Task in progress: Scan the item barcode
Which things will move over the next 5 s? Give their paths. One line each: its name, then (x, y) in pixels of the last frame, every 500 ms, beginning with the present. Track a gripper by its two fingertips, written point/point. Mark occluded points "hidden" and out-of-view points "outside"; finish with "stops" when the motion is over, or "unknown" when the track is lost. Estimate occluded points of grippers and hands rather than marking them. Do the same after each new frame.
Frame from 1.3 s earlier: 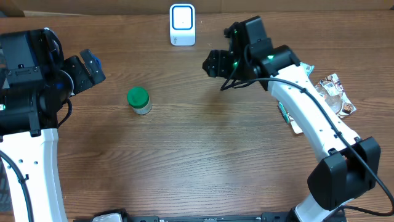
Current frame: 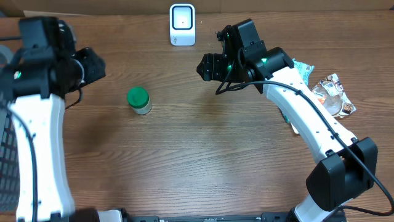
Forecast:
jar with green lid: (139, 101) (139, 101) (139, 101) (139, 101) (149, 103) (167, 109) (169, 110) (169, 110) (169, 110) hidden hidden
robot's left gripper: (90, 72)/(100, 67) (118, 76)/(118, 76) (125, 81)/(125, 80) (122, 86)/(122, 86) (136, 92)/(136, 91) (166, 95)/(166, 95) (127, 84)/(128, 84) (124, 84)/(127, 83) (106, 86)/(133, 76) (100, 86)/(127, 76) (99, 86)/(126, 76)
robot's right gripper: (199, 71)/(218, 72) (199, 72)/(219, 73) (199, 73)/(219, 74) (199, 73)/(220, 74) (200, 75)/(220, 76) (200, 76)/(221, 77) (188, 78)/(211, 72) (163, 101)/(186, 89) (159, 118)/(177, 104) (164, 114)/(177, 102) (182, 125)/(180, 108)

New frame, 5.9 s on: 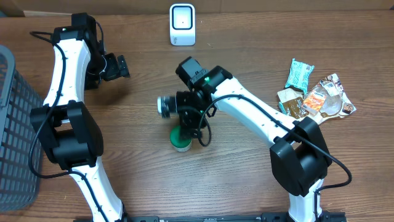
jar with green lid: (181, 138) (181, 138) (181, 140) (181, 141) (182, 141) (188, 133) hidden (188, 118) (188, 118) (193, 119) (195, 119)
robot's right gripper: (181, 138)/(178, 111) (164, 119)/(191, 111) (172, 117)/(201, 125) (172, 129)/(197, 136) (173, 137)/(192, 140) (180, 130)/(191, 115) (182, 128)/(187, 105) (171, 104)/(194, 86) (178, 119)/(205, 115) (185, 123)/(201, 114) (182, 121)/(197, 99)

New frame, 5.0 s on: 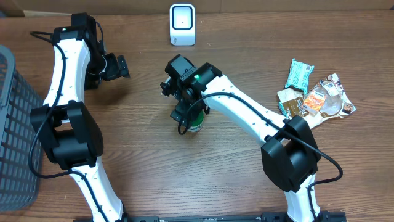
jar with green lid: (195, 119) (194, 120) (192, 113) (194, 98) (208, 68) (203, 58) (186, 28) (183, 5) (189, 6) (185, 11) (185, 9)
robot's right gripper: (182, 121)/(197, 99) (185, 128)/(201, 107) (191, 124)/(203, 111) (192, 91)/(203, 86) (215, 71)/(217, 63) (214, 63)/(216, 53) (179, 27)/(198, 13) (179, 16)/outside (190, 13)/outside (186, 24)/(189, 9) (187, 22)/(188, 7)

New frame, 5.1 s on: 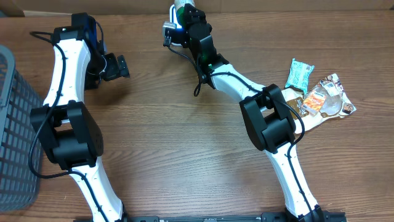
jar with green lid: (185, 9) (182, 10) (193, 63) (194, 75) (195, 78) (199, 74) (201, 71) (201, 72) (205, 78) (210, 84) (217, 84)
robot's right gripper: (187, 22)/(188, 6) (181, 23)/(187, 4) (194, 63)/(213, 50) (193, 82)/(217, 77) (183, 63)/(208, 57) (192, 78)/(216, 72) (217, 83)/(241, 78) (197, 48)/(223, 52) (206, 67)/(230, 79) (203, 80)/(223, 90) (211, 83)/(227, 86)

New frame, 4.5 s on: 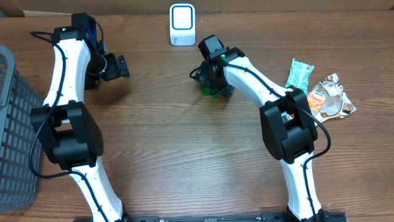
jar with green lid: (211, 84) (217, 84) (259, 92) (275, 95) stops
robot's right gripper: (203, 80)/(223, 90) (212, 83)/(229, 86) (253, 91)/(270, 95) (265, 92)/(287, 99) (269, 73)/(297, 83) (271, 87)/(311, 95) (281, 97)/(321, 105) (292, 59)/(331, 66) (290, 86)/(328, 80) (283, 112)/(317, 105) (277, 122)/(309, 115)

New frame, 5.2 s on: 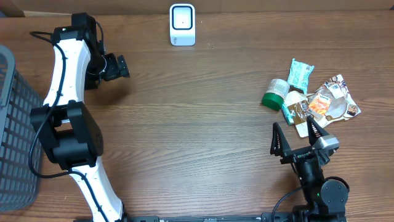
robot's left gripper: (99, 86)/(126, 76) (99, 86)/(126, 76) (99, 86)/(126, 76) (99, 86)/(126, 76) (92, 54)/(128, 46) (59, 62)/(107, 58) (79, 81)/(122, 82) (100, 119)/(135, 120) (108, 129)/(141, 130) stops

